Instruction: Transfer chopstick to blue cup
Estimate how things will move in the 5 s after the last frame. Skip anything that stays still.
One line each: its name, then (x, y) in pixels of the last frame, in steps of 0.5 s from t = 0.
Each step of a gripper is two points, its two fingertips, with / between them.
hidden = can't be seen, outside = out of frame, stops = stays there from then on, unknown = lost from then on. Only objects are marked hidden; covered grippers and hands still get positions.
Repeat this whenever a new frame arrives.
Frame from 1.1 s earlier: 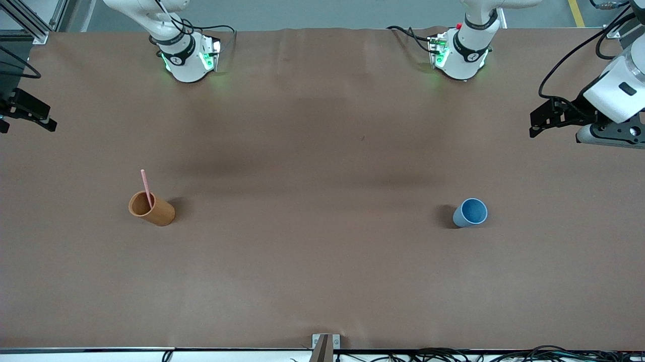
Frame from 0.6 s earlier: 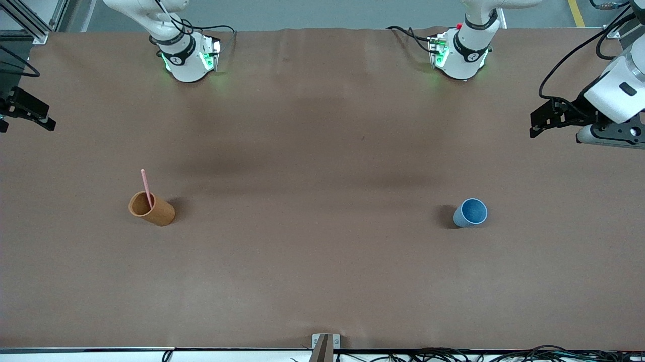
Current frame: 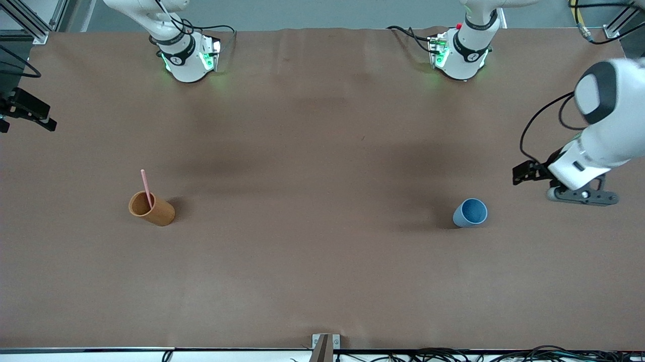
pink chopstick: (149, 194) (149, 194) (149, 194) (149, 194) (149, 194) (149, 194) (149, 194) (153, 195) (137, 191) (113, 168) (171, 164)
blue cup: (470, 213) (470, 213) (468, 214) (467, 216) (467, 215) (468, 215) (419, 204) (352, 189) (320, 181) (325, 186) (327, 187)
brown wooden cup: (152, 208) (152, 208) (152, 208) (152, 208) (152, 208) (152, 208) (152, 208) (163, 208) stops
robot's left gripper: (515, 182)/(550, 186) (479, 199)/(507, 202) (472, 205)/(498, 207) (475, 206)/(502, 209) (470, 212)/(485, 213) (480, 218)/(481, 219) (431, 206)/(432, 205) (359, 186)/(361, 185) (326, 175)/(328, 174) (334, 183)/(336, 182) (350, 193)/(370, 187)
robot's right gripper: (10, 129)/(54, 128) (45, 160)/(83, 159) (89, 179)/(120, 178) (119, 181)/(146, 179) (131, 179)/(151, 177) (137, 177)/(146, 176) (139, 176)/(145, 175) (140, 175)/(143, 175) (121, 169)/(125, 169) (86, 136)/(90, 137) (143, 123)/(147, 123)

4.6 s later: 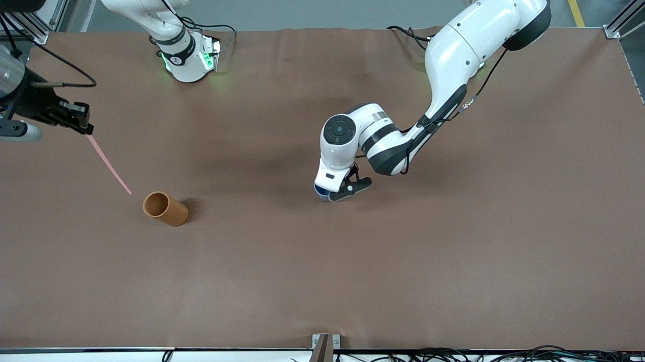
pink chopstick: (109, 163) (184, 164) (260, 165) (311, 164) (326, 162) (333, 169) stops
robot's left gripper: (334, 184)/(337, 183) (359, 191)/(383, 185) (439, 184)/(475, 185) (502, 133)/(546, 138) (507, 125)/(550, 132) (513, 133)/(556, 141) (517, 134)/(560, 141) (519, 135)/(561, 141) (519, 135)/(561, 142) (530, 138)/(574, 143) (538, 140)/(581, 145)
robot's right gripper: (87, 130)/(91, 131) (160, 123)/(164, 124) (261, 134)/(265, 135) (313, 135)/(316, 136) (326, 133)/(330, 134) (333, 145)/(336, 146) (334, 153)/(340, 155) (315, 156)/(342, 165) (206, 156)/(243, 164) (90, 152)/(129, 158) (32, 124)/(72, 128)

